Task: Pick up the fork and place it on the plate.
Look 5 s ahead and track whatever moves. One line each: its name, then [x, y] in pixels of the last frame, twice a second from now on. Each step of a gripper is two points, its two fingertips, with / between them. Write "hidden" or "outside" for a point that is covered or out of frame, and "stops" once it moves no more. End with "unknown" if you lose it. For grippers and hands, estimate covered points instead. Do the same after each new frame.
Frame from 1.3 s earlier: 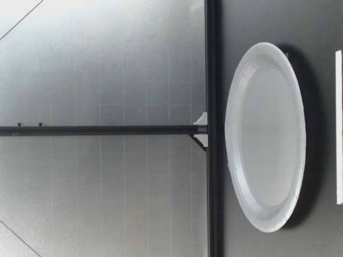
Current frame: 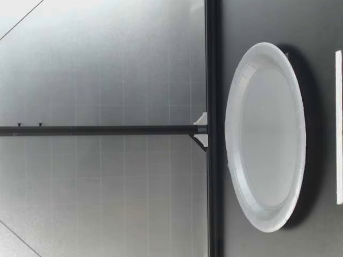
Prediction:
silver metal fork: hidden hidden hidden hidden hidden hidden hidden hidden [72, 179] [64, 187] [58, 153]
left gripper: outside outside outside outside outside outside outside outside [89, 200]/[95, 200] [48, 187]/[61, 190] [53, 140]/[71, 139]

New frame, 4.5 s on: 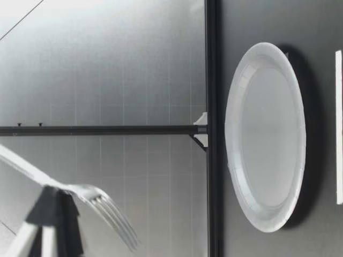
silver metal fork: [64, 187] [58, 153] [44, 126] [45, 114] [47, 108] [42, 107] [25, 92] [91, 75] [190, 50] [239, 20] [266, 16]
left gripper: [48, 187]/[61, 190] [53, 140]/[71, 139] [47, 113]/[62, 112] [50, 102]/[64, 100] [54, 96]/[68, 95] [38, 96]/[68, 94] [52, 123]/[108, 122] [62, 170]/[110, 162] [48, 205]/[79, 187] [31, 212]/[66, 191] [18, 217]/[55, 195]
right gripper: outside [36, 47]/[81, 44] [41, 64]/[88, 65] [50, 73]/[98, 74] [62, 76]/[93, 78] [67, 78]/[89, 81] [67, 68]/[86, 69] [138, 33]/[151, 33] [208, 6]/[218, 7] outside outside

